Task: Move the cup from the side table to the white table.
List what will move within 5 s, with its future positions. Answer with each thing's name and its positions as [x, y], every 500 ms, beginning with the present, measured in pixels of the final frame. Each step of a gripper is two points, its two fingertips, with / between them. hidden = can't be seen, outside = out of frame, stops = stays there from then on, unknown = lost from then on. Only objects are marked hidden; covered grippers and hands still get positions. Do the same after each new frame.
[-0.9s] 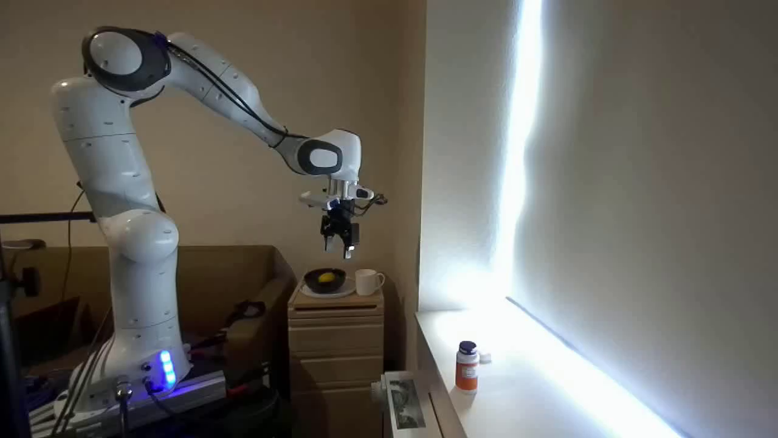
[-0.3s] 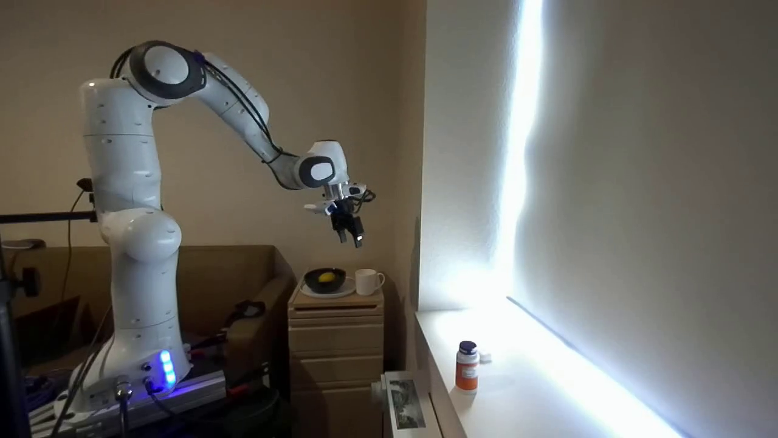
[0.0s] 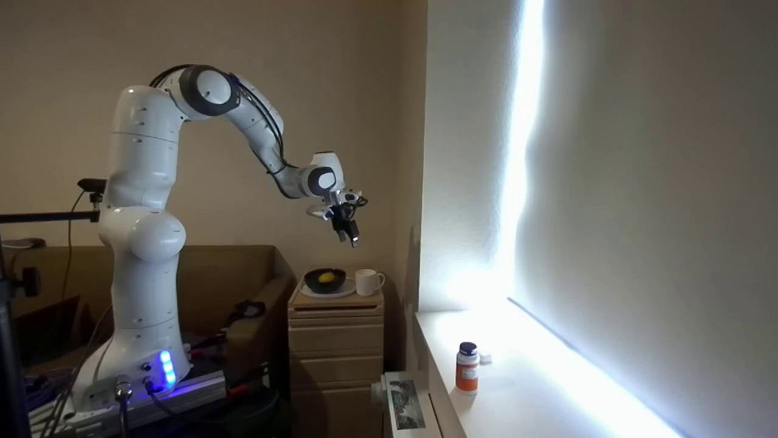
black two-finger gripper: [342, 241]/[354, 247] [342, 245]/[352, 251] [346, 251]/[348, 258] [352, 254]/[349, 262] [365, 258]/[355, 269] [366, 264]/[354, 274] [363, 274]/[353, 284] [363, 278]/[353, 288] [362, 280]/[355, 288] [360, 283]/[358, 286] [361, 278]/[359, 282]

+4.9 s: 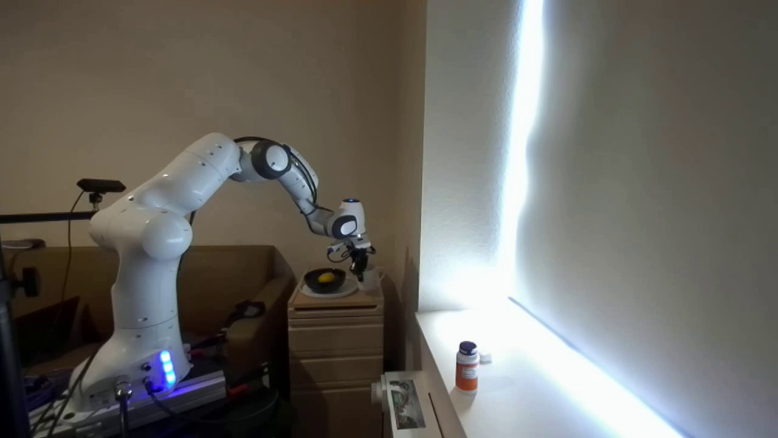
white mug: [370, 279] [358, 279] [354, 290] [359, 297] [407, 314] [426, 311] [441, 309] [452, 312] [454, 320] stops
black two-finger gripper: [362, 279]/[361, 282] [351, 277]/[350, 281] [345, 287]/[343, 290] [347, 296]/[345, 298] [393, 311]/[389, 314] [413, 310]/[409, 312] [428, 307]/[425, 309] [440, 308]/[436, 310] [442, 315]/[438, 316] stops

